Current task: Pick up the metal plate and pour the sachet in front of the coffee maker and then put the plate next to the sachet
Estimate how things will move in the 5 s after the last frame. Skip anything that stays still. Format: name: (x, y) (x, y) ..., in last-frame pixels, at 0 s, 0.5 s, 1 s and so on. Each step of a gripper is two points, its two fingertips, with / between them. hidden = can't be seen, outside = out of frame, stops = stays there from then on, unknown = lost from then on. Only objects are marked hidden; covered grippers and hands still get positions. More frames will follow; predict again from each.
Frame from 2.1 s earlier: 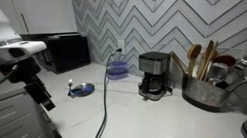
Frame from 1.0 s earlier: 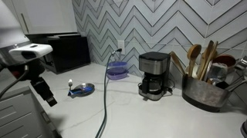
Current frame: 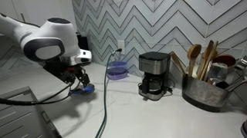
gripper: (85, 87)/(74, 80) (92, 88)/(82, 82) (95, 90)/(85, 83) (94, 90)/(84, 83) (95, 93)/(85, 86) (92, 92)/(89, 90) (91, 92)/(90, 92) (90, 93)/(88, 92) (88, 92)/(87, 91) stops

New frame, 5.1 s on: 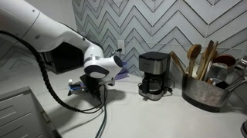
round metal plate: (83, 87) (83, 84) (86, 81) (97, 81) (113, 87) (127, 97) (133, 102) (143, 106) (165, 111) (181, 111) hidden
blue sachet: (80, 88) (79, 85) (81, 82) (92, 82) (109, 88) (123, 97) (130, 102) (138, 105) (159, 109) (170, 111) hidden
gripper: (87, 92)/(87, 91) (87, 91)/(87, 91) (90, 84)/(90, 84) (103, 84)/(103, 84) (121, 92)/(120, 91) (133, 99)/(133, 98) (138, 102)/(137, 101) (143, 113)/(143, 113) (173, 120)/(172, 119) (206, 118)/(205, 117) (223, 125)/(222, 124)

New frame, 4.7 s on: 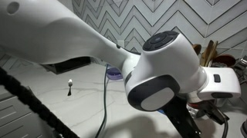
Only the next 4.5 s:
round metal plate: (185, 111) hidden hidden hidden hidden (148, 115) (146, 115) stops
gripper: (211, 117)/(211, 116) (225, 134)/(224, 133) outside (192, 136)/(191, 136) (167, 126)/(167, 125) (152, 123)/(152, 123) (151, 127)/(150, 127) (159, 132)/(153, 123) (170, 133)/(155, 112) (170, 115)/(152, 100)

